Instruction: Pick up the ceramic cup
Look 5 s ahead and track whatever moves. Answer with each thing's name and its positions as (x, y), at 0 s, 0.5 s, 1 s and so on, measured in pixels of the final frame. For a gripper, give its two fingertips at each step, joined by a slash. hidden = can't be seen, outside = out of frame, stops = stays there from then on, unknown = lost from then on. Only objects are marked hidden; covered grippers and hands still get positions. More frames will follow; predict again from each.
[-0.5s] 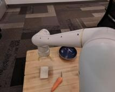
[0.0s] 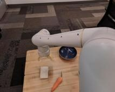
robot's right gripper: (41, 60)/(52, 59) (41, 60)/(52, 59) (41, 60)/(52, 59) (41, 60)/(52, 59) (41, 60)/(52, 59) (41, 60)/(52, 59) (41, 60)/(52, 59) (41, 60)/(52, 59) (41, 60)/(52, 59) (43, 60)/(54, 59) (52, 59)/(63, 58)

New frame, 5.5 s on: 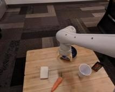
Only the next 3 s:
robot's right gripper: (60, 59)/(71, 60) (61, 60)/(73, 61) (70, 63)/(82, 64) (75, 67)/(88, 68) (75, 68)/(87, 69) (77, 70)/(84, 70) (80, 67)/(81, 67)

